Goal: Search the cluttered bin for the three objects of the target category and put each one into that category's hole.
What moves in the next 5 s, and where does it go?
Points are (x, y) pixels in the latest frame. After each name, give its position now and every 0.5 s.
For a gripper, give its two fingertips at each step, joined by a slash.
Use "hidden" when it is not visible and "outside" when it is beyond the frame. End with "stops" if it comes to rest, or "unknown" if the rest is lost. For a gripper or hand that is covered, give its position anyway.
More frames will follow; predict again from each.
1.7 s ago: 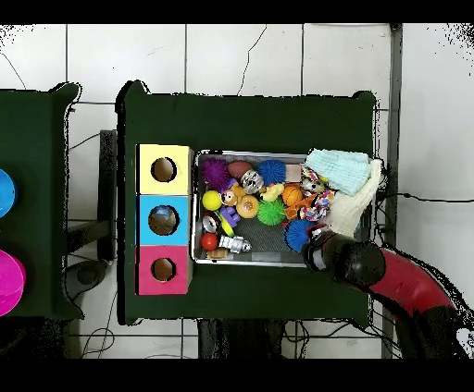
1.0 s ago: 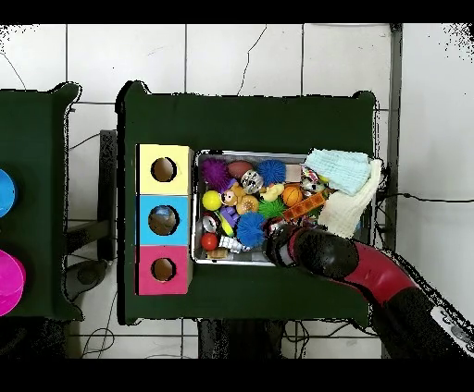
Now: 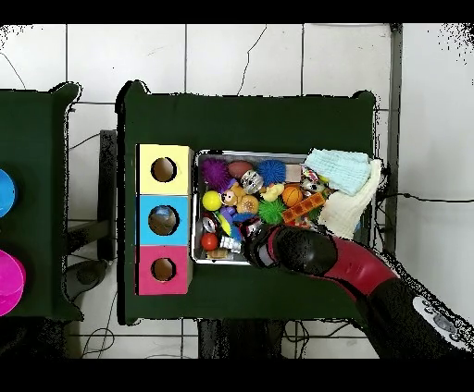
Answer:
blue spiky ball: (238, 226) (250, 230) stops
orange toy brick: (304, 208) (304, 208) (304, 208) (304, 208) (304, 208) (303, 208) (302, 209) (300, 210) (298, 211) stops
multicoloured patterned cloth: (267, 232) (289, 232) (296, 232) (299, 233) (306, 234) (312, 235) (316, 235) (322, 232) (327, 229) stops
gripper: (240, 228)/(247, 240) (247, 249)/(257, 260) (271, 250)/(284, 258) (293, 240)/(306, 247) (304, 233)/(317, 239) (305, 237)/(317, 244) (311, 236)/(322, 244) (322, 226)/(332, 234) (321, 227)/(321, 227) (321, 227)/(321, 227) (315, 227)/(319, 231)

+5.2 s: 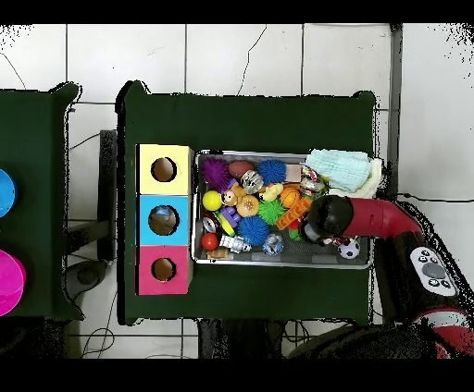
multicoloured patterned cloth: (328, 231) (324, 231) (318, 230) (316, 230) stops
gripper: (313, 226)/(322, 236) (315, 234)/(325, 244) (305, 247)/(313, 258) (288, 250)/(295, 262) (280, 252)/(286, 265) (280, 252)/(286, 265) (277, 254)/(286, 264) (269, 251)/(280, 260) (278, 251)/(288, 261) (283, 249)/(292, 259) (277, 239)/(287, 250)

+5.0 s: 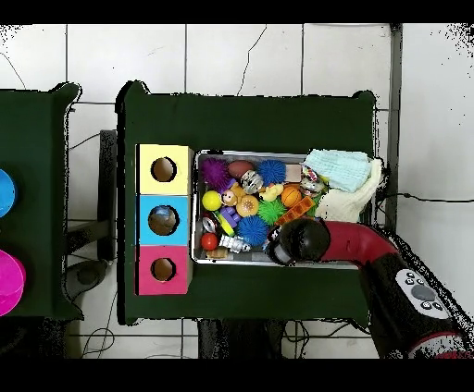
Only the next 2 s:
multicoloured patterned cloth: (315, 233) (316, 233) (321, 233) (326, 232) (327, 232)
gripper: (277, 239)/(287, 250) (271, 236)/(280, 246) (274, 235)/(283, 245) (273, 231)/(281, 241) (273, 231)/(280, 241)

